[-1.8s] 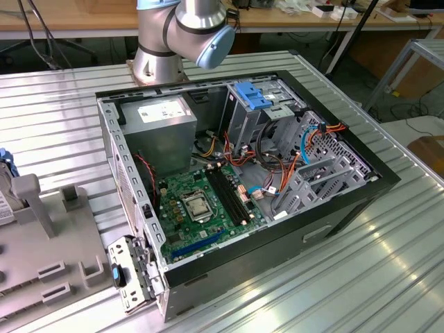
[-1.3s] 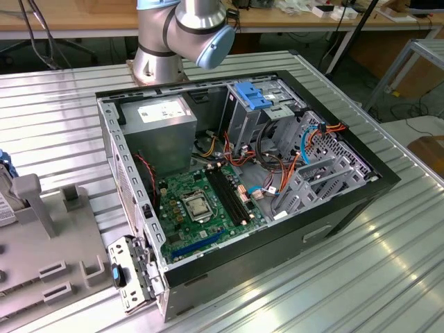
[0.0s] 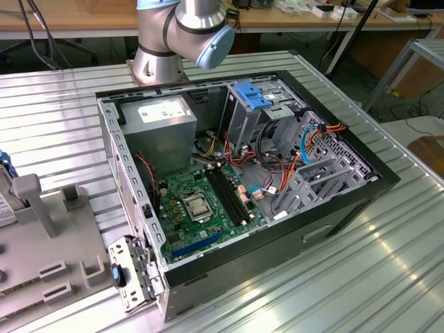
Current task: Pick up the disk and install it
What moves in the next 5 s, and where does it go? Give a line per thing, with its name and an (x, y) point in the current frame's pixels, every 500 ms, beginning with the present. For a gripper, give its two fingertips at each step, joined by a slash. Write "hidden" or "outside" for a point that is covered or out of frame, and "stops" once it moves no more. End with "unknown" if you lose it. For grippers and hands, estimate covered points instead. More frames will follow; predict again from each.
hard disk in blue caddy: (6, 191) (6, 191) (6, 192) (6, 193) (6, 193) (6, 192) (6, 192) (5, 185) stops

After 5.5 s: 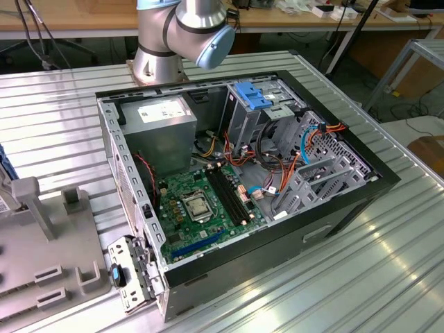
hard disk in blue caddy: (5, 182) (4, 181) (4, 179) (3, 173) (3, 168) hidden hidden hidden hidden hidden hidden

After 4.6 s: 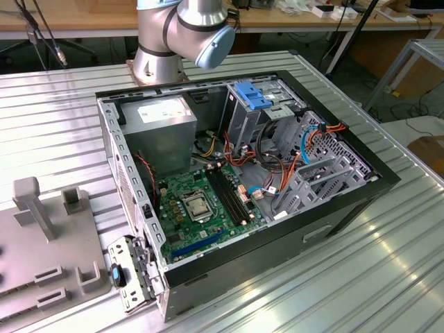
hard disk in blue caddy: hidden hidden hidden (3, 111) (4, 102) (5, 93) (7, 85) (8, 76) (12, 71) (19, 68) (25, 65)

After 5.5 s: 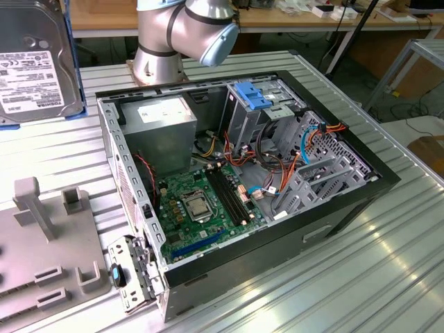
hard disk in blue caddy: (32, 62) (45, 62) (58, 62) (71, 63) (86, 64) (108, 62) (131, 61) (155, 59) (178, 58) (188, 59) (191, 63)
gripper: outside (14, 24)/(16, 37) (28, 26)/(30, 38) (44, 29)/(47, 42) (65, 30)/(69, 42) (92, 29)/(98, 41) (118, 29)/(124, 40) (143, 28)/(151, 39) (166, 27)/(174, 38) (172, 30)/(180, 41) (175, 34)/(183, 44)

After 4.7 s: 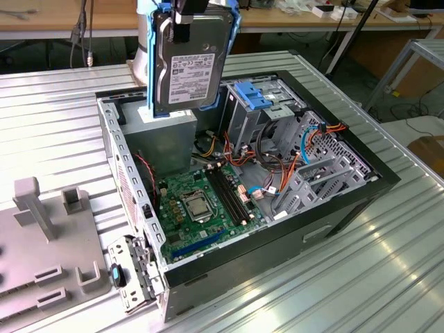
hard disk in blue caddy: (190, 60) (192, 65) (197, 72) (205, 77) (213, 79) (221, 83) (228, 87) (236, 91) (244, 95) (251, 98) (259, 100)
gripper: (173, 31)/(182, 42) (176, 36)/(184, 47) (181, 43)/(190, 54) (188, 48)/(197, 60) (199, 50)/(209, 61) (209, 55)/(219, 67) (216, 58)/(226, 71) (223, 61)/(233, 74) (230, 65)/(241, 78) (241, 67)/(252, 80) (252, 69)/(263, 82)

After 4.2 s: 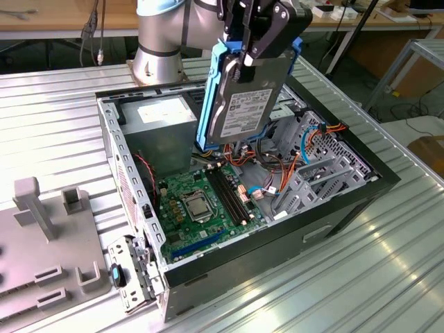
hard disk in blue caddy: (247, 96) (254, 99) (262, 101) (269, 103) (277, 105) (281, 106) (284, 106) (287, 106) (290, 106) stops
gripper: (234, 67)/(245, 80) (245, 67)/(257, 80) (254, 71)/(266, 83) (261, 74)/(273, 88) (268, 78)/(280, 91) (274, 81)/(287, 94) (284, 81)/(297, 94) (281, 78)/(293, 91) stops

